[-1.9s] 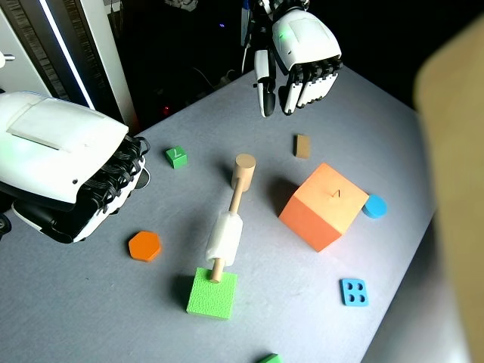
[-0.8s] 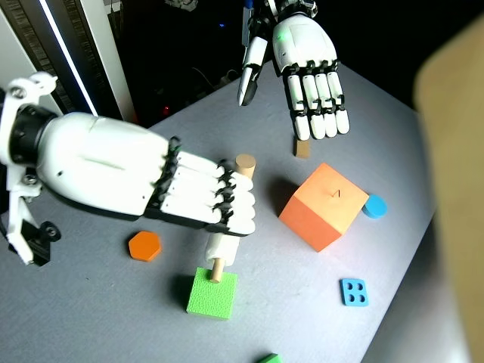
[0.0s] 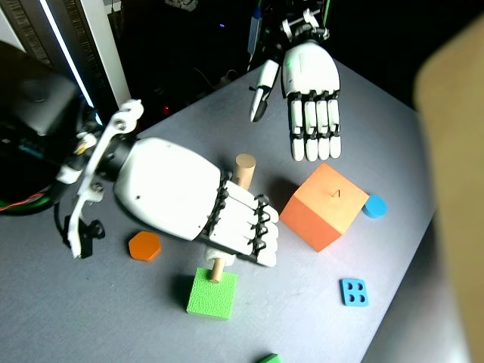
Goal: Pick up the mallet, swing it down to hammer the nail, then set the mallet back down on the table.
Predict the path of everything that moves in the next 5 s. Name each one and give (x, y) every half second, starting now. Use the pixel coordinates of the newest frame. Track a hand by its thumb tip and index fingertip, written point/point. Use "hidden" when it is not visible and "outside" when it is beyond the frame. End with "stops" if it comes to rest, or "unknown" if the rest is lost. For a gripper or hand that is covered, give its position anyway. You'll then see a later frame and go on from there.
left robot hand: (194, 220)/(276, 216) (191, 221)/(277, 206) (189, 222)/(278, 197) (189, 236)/(276, 217) (204, 235)/(281, 221) (208, 235)/(278, 225) (212, 234)/(278, 230) (214, 234)/(279, 232) (216, 233)/(274, 233) (218, 231)/(259, 231) (220, 226)/(239, 222)
right robot hand: (253, 120)/(298, 160) (260, 126)/(308, 164) (267, 132)/(318, 169) (271, 137)/(323, 173) (270, 140)/(323, 178) stops

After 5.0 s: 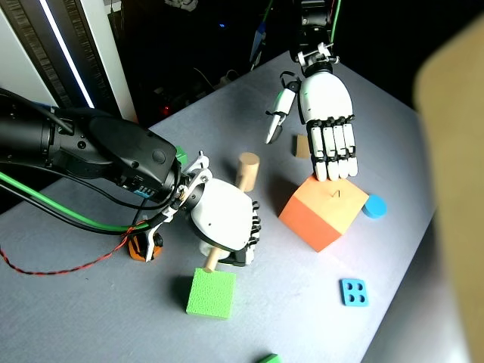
wooden mallet with white grip: (228, 213) (226, 210) (212, 216) (237, 211) (279, 207) (307, 206) (294, 217) (266, 213) (237, 204) (222, 200) (230, 206)
small dark nail: (339, 194) (339, 194) (339, 194) (339, 194) (339, 194) hidden hidden hidden hidden (330, 198) (330, 198)
left robot hand: (220, 226)/(239, 222) (221, 219)/(235, 216) (207, 221)/(222, 216) (240, 217)/(261, 217) (279, 211)/(299, 211) (305, 208)/(323, 209) (292, 216)/(307, 220) (266, 212)/(280, 216) (239, 204)/(251, 209) (224, 201)/(237, 206) (229, 205)/(244, 210)
right robot hand: (268, 142)/(321, 180) (268, 142)/(321, 180) (268, 143)/(321, 180) (268, 143)/(321, 180) (268, 143)/(321, 180) (268, 143)/(321, 180) (267, 143)/(321, 180) (267, 143)/(322, 180) (268, 144)/(322, 181) (269, 139)/(323, 178) (271, 127)/(326, 168)

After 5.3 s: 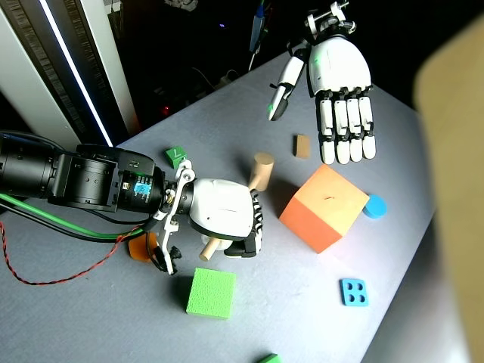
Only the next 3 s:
wooden mallet with white grip: (235, 209) (234, 212) (234, 217) (231, 220) stops
left robot hand: (232, 207)/(249, 213) (231, 207)/(264, 213) (231, 206)/(268, 214) (226, 199)/(284, 215) (214, 186)/(283, 218) (179, 187)/(245, 217) (170, 190)/(224, 221)
right robot hand: (271, 119)/(328, 163) (264, 118)/(321, 163) (262, 116)/(318, 162) (263, 117)/(319, 164) (263, 117)/(318, 164) (264, 118)/(324, 165) (260, 119)/(318, 168)

